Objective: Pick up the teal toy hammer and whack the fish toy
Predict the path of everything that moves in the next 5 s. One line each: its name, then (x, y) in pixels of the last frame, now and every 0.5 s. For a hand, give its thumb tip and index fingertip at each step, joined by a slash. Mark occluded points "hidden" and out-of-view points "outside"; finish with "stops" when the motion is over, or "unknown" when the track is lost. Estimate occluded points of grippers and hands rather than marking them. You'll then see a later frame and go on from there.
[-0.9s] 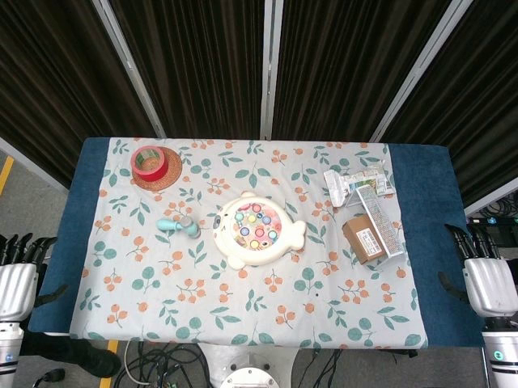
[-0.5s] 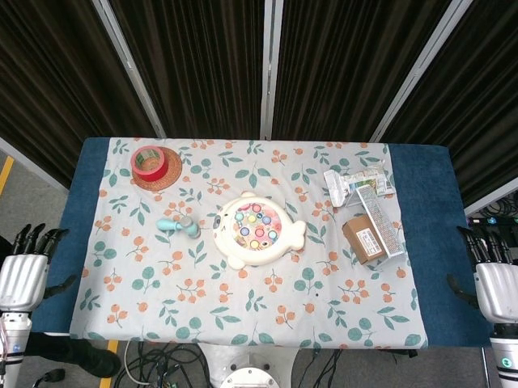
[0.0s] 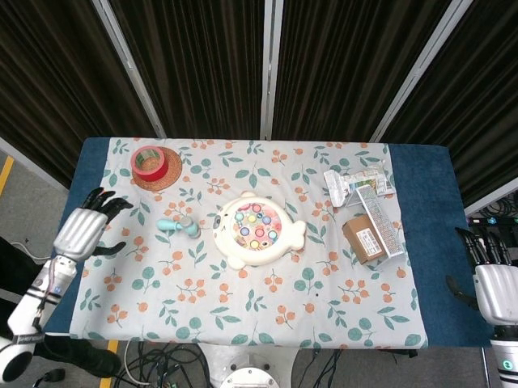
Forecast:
teal toy hammer: (180, 226) (180, 226) (180, 226) (180, 226) (180, 226) (180, 225) (184, 220) (200, 214) (224, 211) (232, 212) (232, 210)
left robot hand: (125, 243)/(133, 206) (163, 230)/(172, 205) (178, 234)/(185, 214) (183, 234)/(186, 215) (183, 232)/(185, 216) (182, 229)/(183, 215) (186, 225)/(185, 214) (201, 219)/(199, 209) (224, 215)/(220, 205) (232, 216)/(228, 208) (232, 215)/(228, 206)
right robot hand: (448, 276)/(456, 228) (450, 274)/(458, 226) (448, 274)/(456, 226) (448, 274)/(456, 226) (449, 275)/(456, 227) (449, 275)/(456, 227) (451, 276)/(457, 228) (453, 279)/(460, 231) (456, 281)/(463, 232) (458, 281)/(467, 234) (460, 282)/(469, 235)

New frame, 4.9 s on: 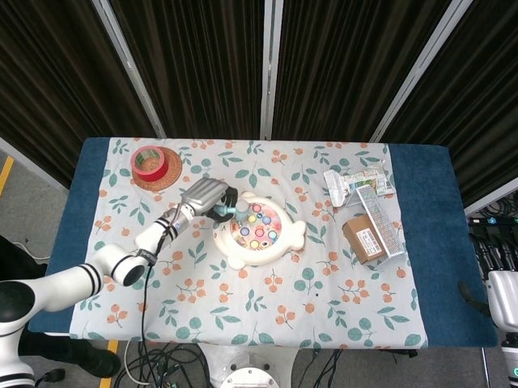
teal toy hammer: (232, 210) (231, 209) (234, 219) (235, 224) (213, 221) (185, 222) (180, 226) (179, 227) stops
left robot hand: (232, 215)/(228, 206) (231, 213)/(227, 204) (234, 223)/(231, 214) (235, 229)/(232, 220) (214, 226)/(210, 217) (187, 227)/(183, 218) (181, 231)/(178, 222) (180, 233)/(175, 221) (179, 237)/(179, 223) (176, 241)/(183, 216) (130, 228)/(131, 194)

